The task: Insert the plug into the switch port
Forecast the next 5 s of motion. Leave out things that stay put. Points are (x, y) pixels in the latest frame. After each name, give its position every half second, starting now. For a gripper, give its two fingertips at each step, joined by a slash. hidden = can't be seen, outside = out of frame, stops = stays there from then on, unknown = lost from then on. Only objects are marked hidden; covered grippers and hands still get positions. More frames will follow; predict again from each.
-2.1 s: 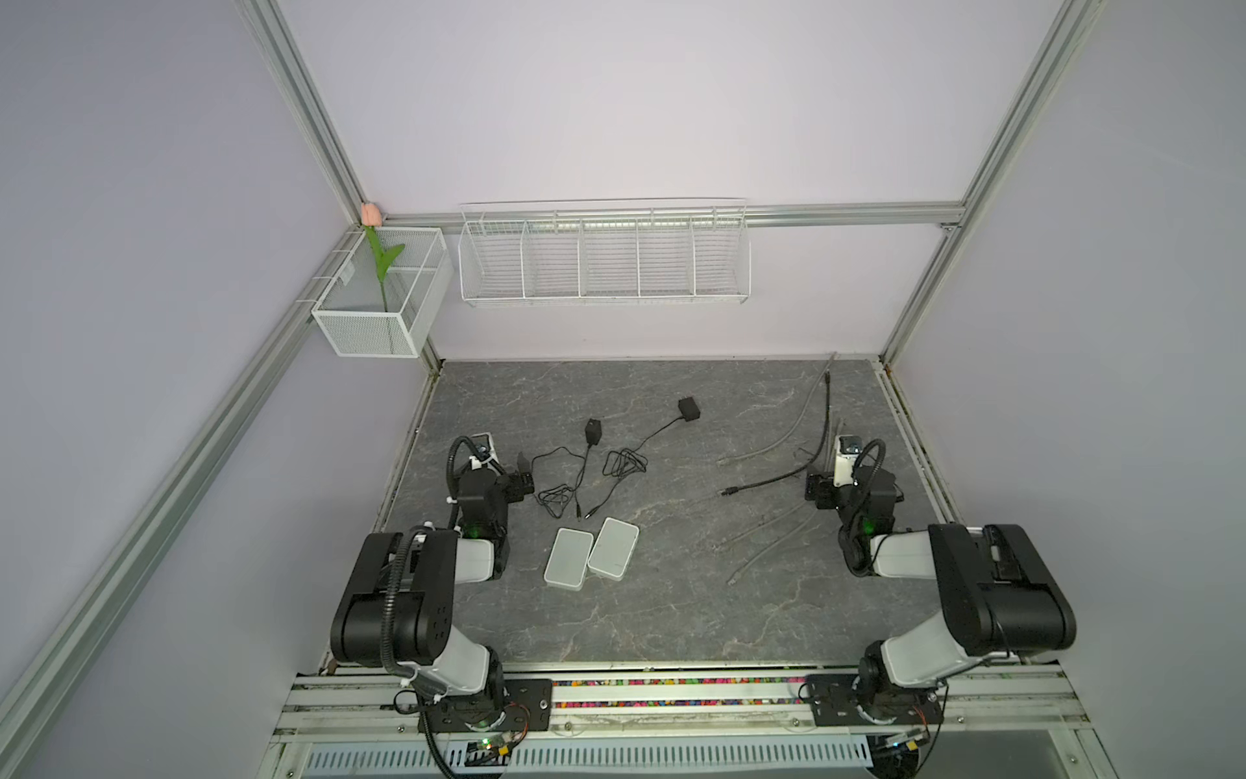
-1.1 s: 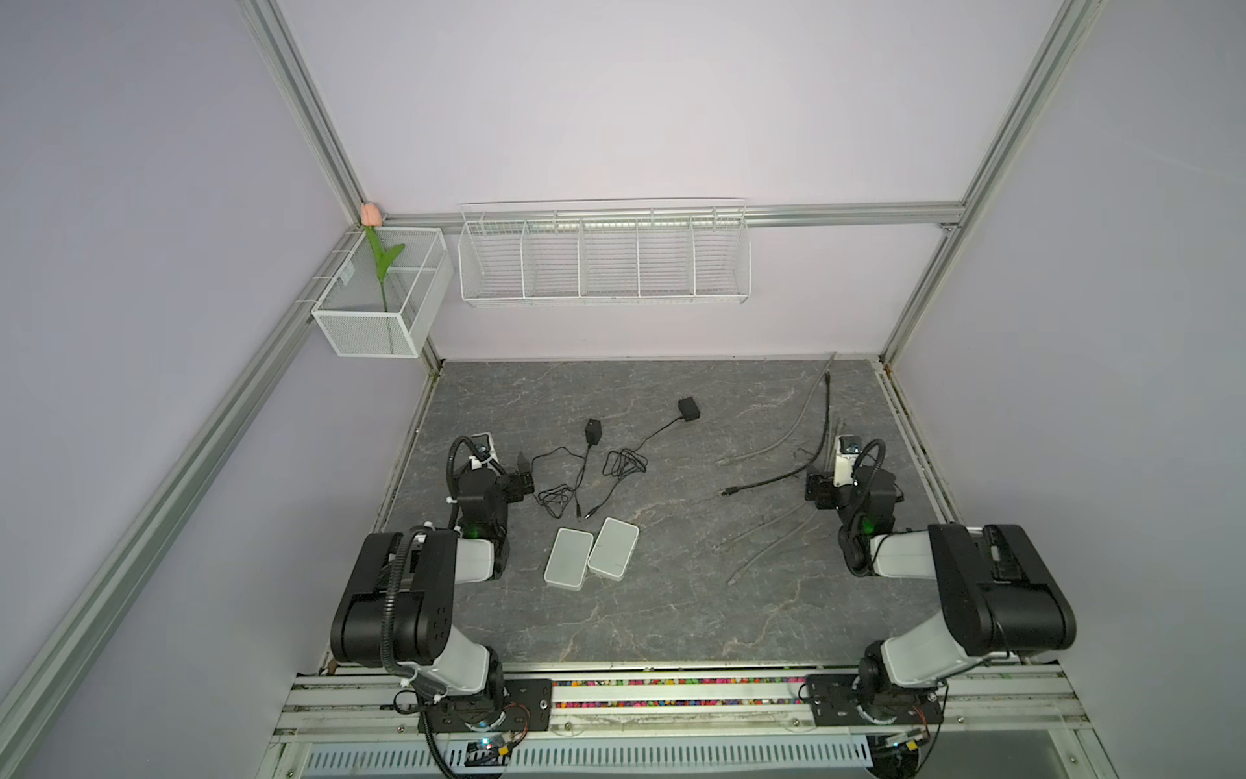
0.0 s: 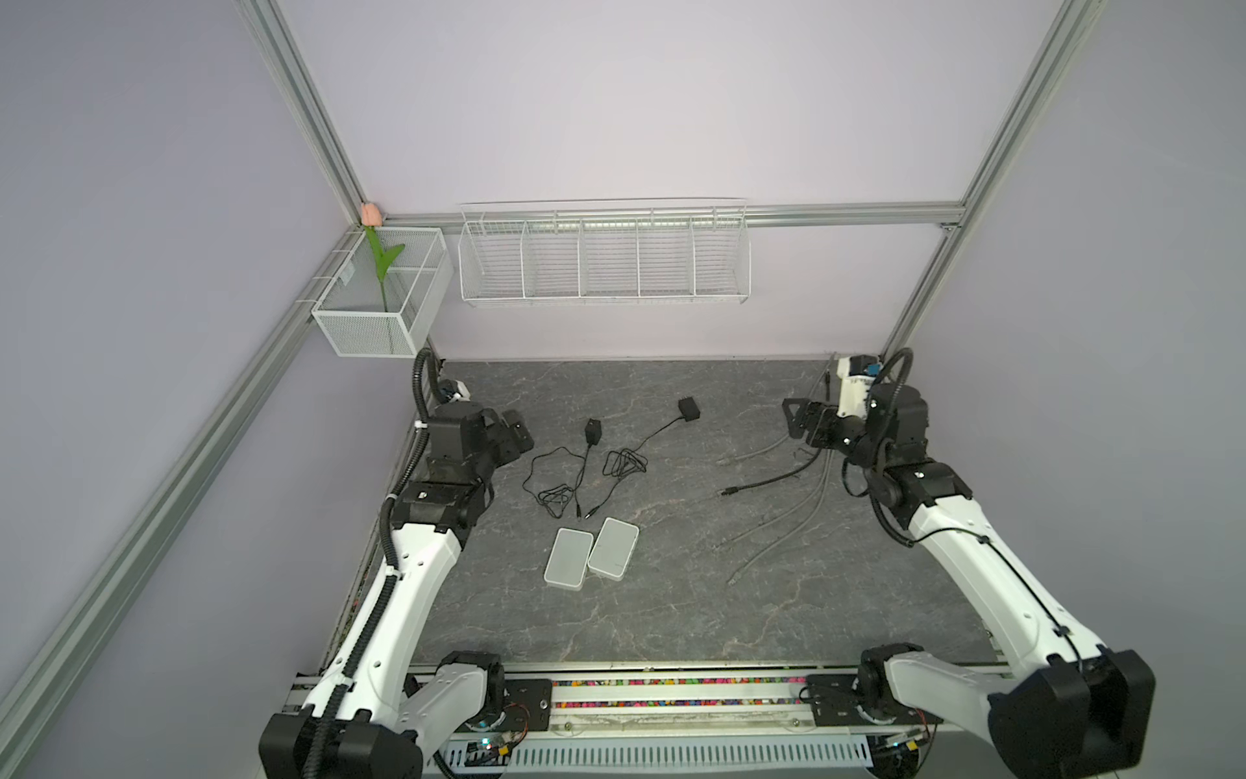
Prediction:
black barrel plug: (578, 510) (578, 510) hidden hidden (578, 510) (580, 506) (587, 485) (604, 470) (617, 467) stops
left gripper: (514, 411)/(532, 440) (560, 476)/(577, 496) (594, 487)/(602, 504) (581, 503)/(596, 507) (573, 506)/(588, 505) (576, 501)/(585, 501) (584, 476)/(591, 478) (600, 458)/(604, 463) (610, 456)/(613, 462) stops
right gripper: (788, 432)/(786, 401) (755, 508)/(737, 479) (736, 526)/(714, 499) (732, 523)/(715, 497) (728, 517)/(713, 493) (729, 515)/(715, 490) (723, 516)/(702, 490) (674, 504)/(662, 488) (634, 486)/(631, 476) (619, 475)/(617, 462) (618, 478)/(616, 463)

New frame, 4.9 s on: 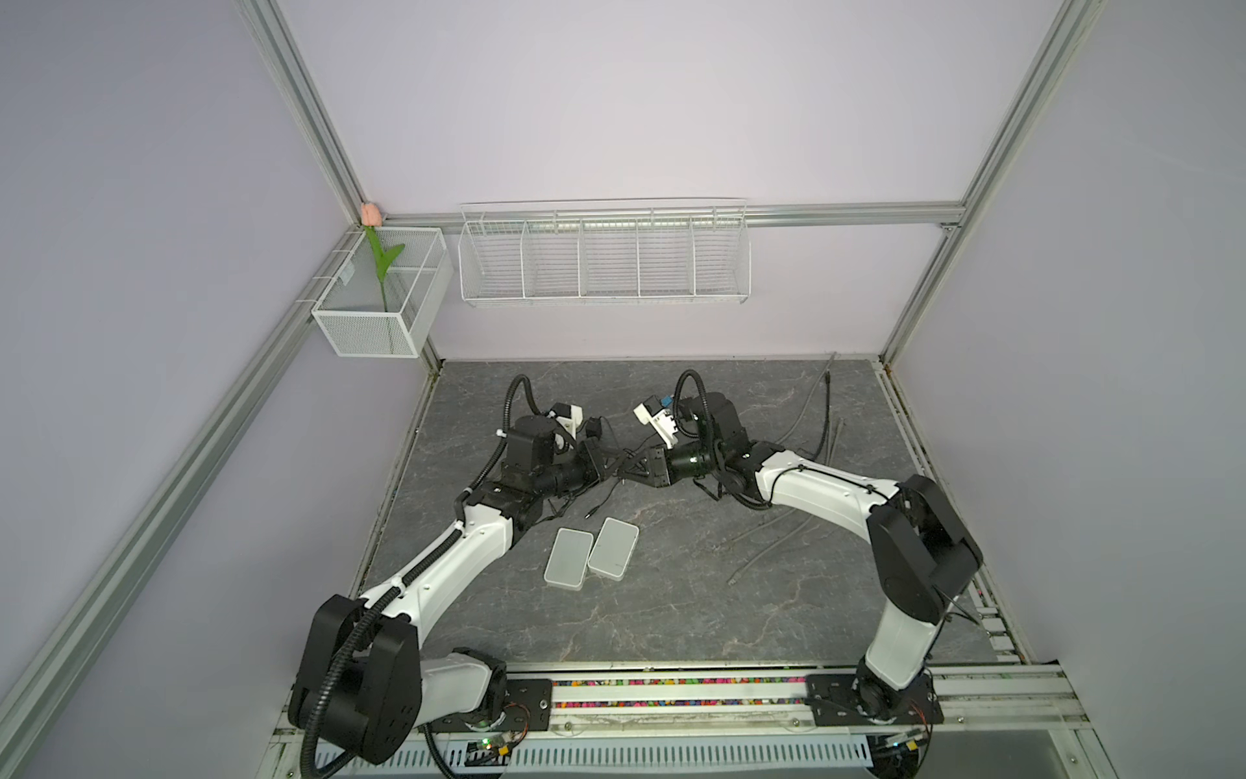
black barrel plug: (621, 467) (619, 473) (619, 478) (621, 485) (621, 487) (621, 487) (621, 487) (629, 484) (640, 479) (650, 475) (653, 478)
left gripper: (613, 456)/(615, 462) (613, 458)/(615, 464) (612, 461)/(614, 467) (613, 460)/(615, 466) (613, 460)/(615, 465) (609, 456)/(615, 468) (600, 448)/(614, 474) (595, 471)/(611, 495) (593, 502)/(608, 520) (590, 534)/(605, 545) (608, 533)/(625, 539)
right gripper: (619, 475)/(617, 462) (615, 487)/(613, 467) (620, 492)/(618, 472) (626, 486)/(624, 473) (622, 484)/(622, 474) (619, 483)/(619, 476) (619, 483)/(619, 477) (627, 480)/(627, 474) (638, 475)/(638, 470) (648, 471)/(648, 465) (651, 474)/(651, 468)

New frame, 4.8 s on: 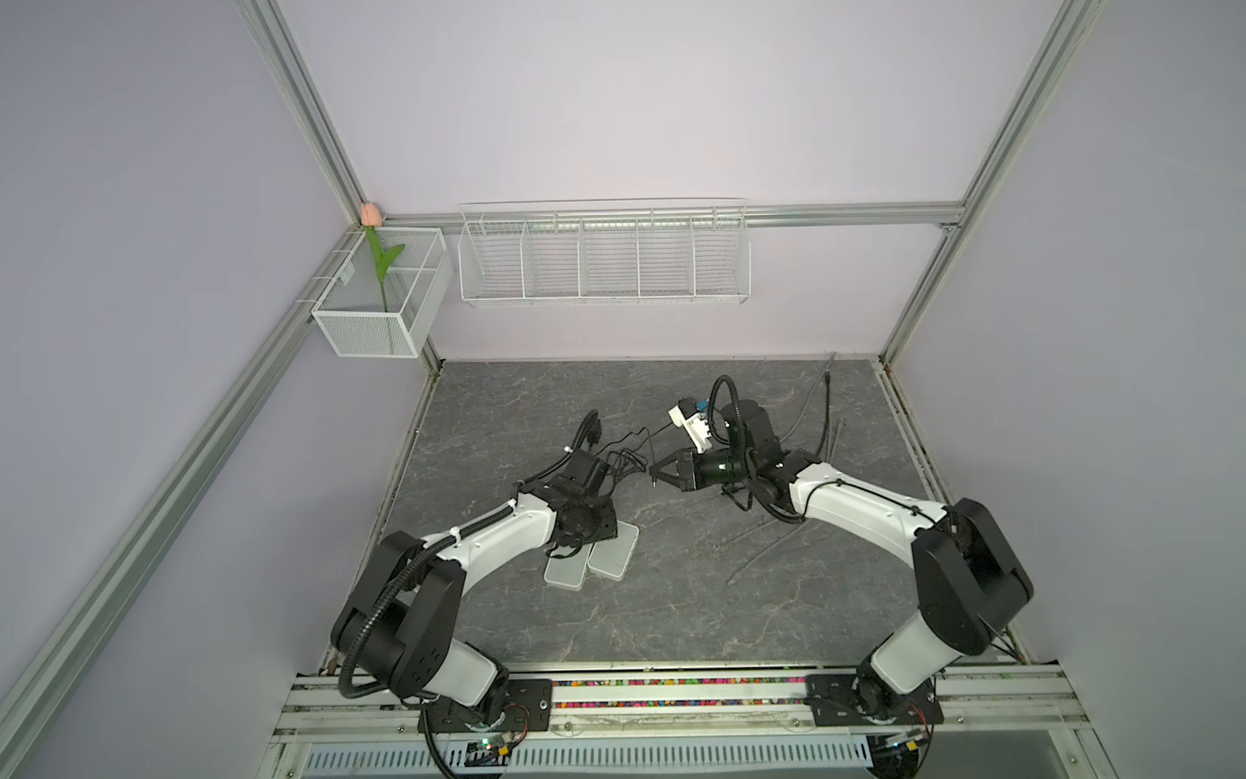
white network switch: (568, 559) (568, 559) (568, 559) (569, 559) (571, 559) (574, 557) (581, 543) (590, 523) (601, 518) (611, 525) (610, 527)
white network switch: (613, 549) (629, 557) (643, 563) stops
black barrel plug: (652, 477) (654, 478) (656, 480) (658, 481) (658, 481) (658, 483) (656, 483) (653, 483) (644, 485) (629, 488) (621, 488)
left gripper: (600, 530)/(615, 538) (618, 536)/(635, 541) (610, 529)/(633, 531) (575, 539)/(608, 539) (556, 558)/(598, 558) (554, 560)/(598, 560) (560, 547)/(604, 547) (570, 527)/(613, 527) (581, 522)/(623, 528) (592, 527)/(632, 542) (591, 529)/(632, 545)
right gripper: (650, 473)/(650, 467) (652, 475)/(652, 469) (654, 476)/(654, 470) (656, 477)/(656, 471) (656, 477)/(656, 472) (656, 479)/(656, 473) (654, 479)/(654, 473) (652, 479)/(652, 473) (642, 481)/(642, 475) (627, 484)/(627, 478) (619, 484)/(619, 478)

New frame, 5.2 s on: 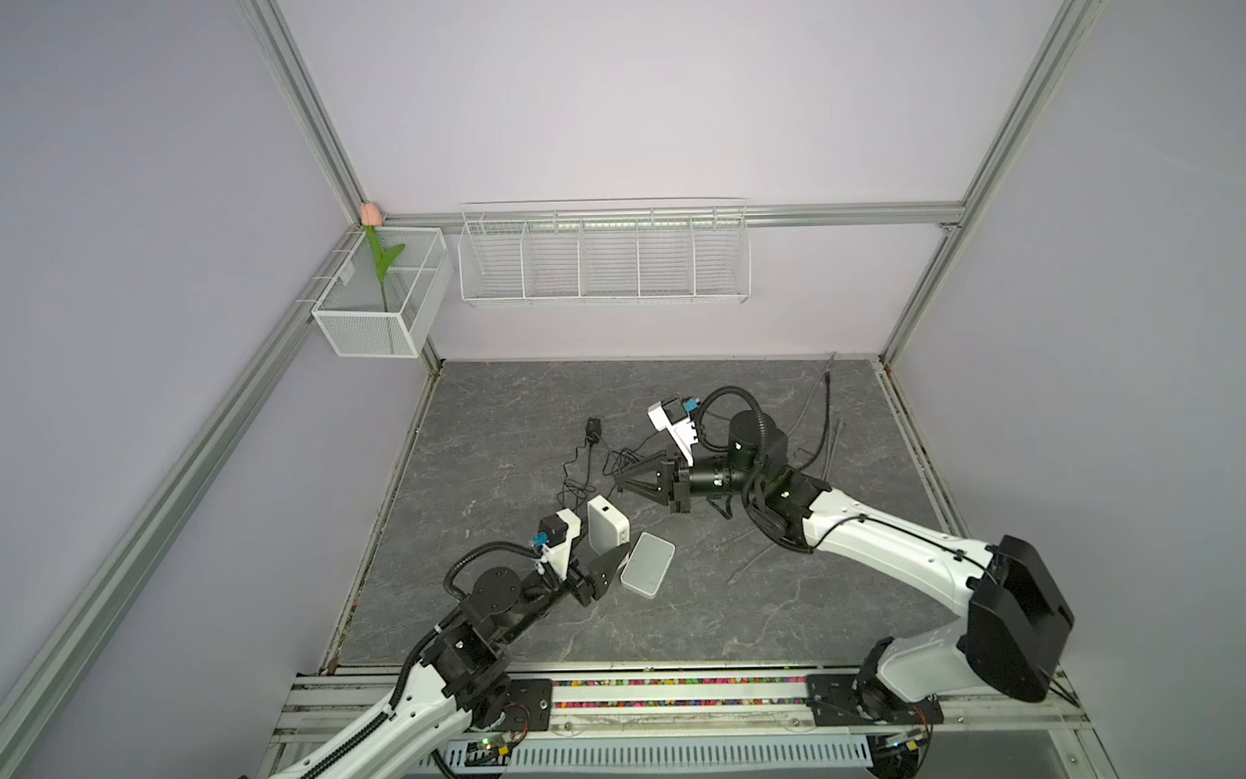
black barrel plug: (619, 487) (609, 493) (597, 491) stops
right gripper: (617, 483)/(617, 477) (607, 489)/(607, 483) (595, 487)/(595, 482) stops

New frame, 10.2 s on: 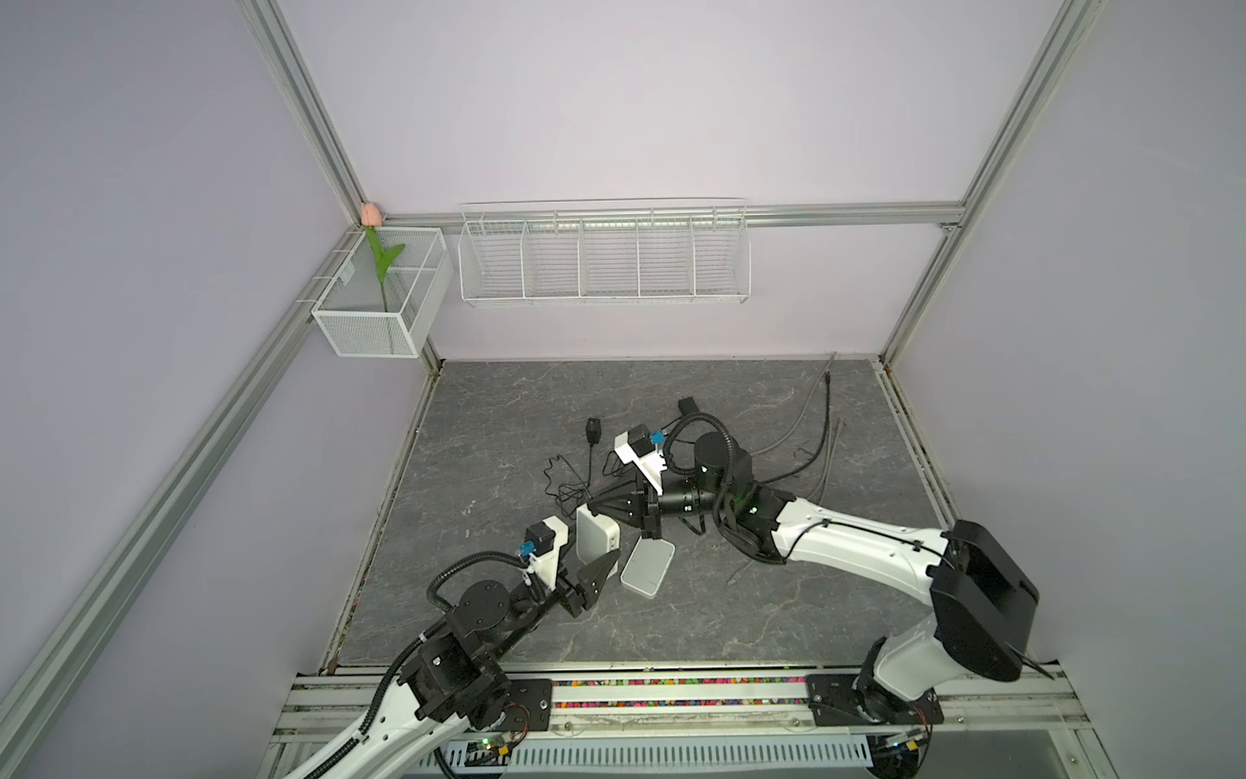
white network switch: (596, 538) (594, 536) (594, 536) (594, 536) (589, 530) (583, 529) (582, 537) (582, 547) (577, 541) (569, 535) (528, 522)
black barrel plug: (592, 510) (592, 509) (592, 508) (590, 508) (583, 502) (578, 500) (575, 508) (574, 518) (571, 513) (564, 507) (500, 487)
left gripper: (576, 539)/(619, 551) (575, 538)/(616, 550) (574, 538)/(617, 549) (574, 538)/(617, 549) (569, 534)/(613, 543) (564, 533)/(609, 539) (562, 536)/(606, 551) (560, 539)/(603, 566) (556, 533)/(598, 563) (548, 527)/(591, 558) (504, 510)/(553, 539)
right gripper: (590, 506)/(590, 501) (590, 505)/(590, 499) (590, 504)/(590, 499) (589, 504)/(589, 499) (582, 499)/(583, 493) (576, 498)/(578, 492) (574, 507)/(575, 500) (575, 521)/(575, 510) (580, 535)/(578, 508) (587, 549)/(585, 507) (625, 578)/(633, 518)

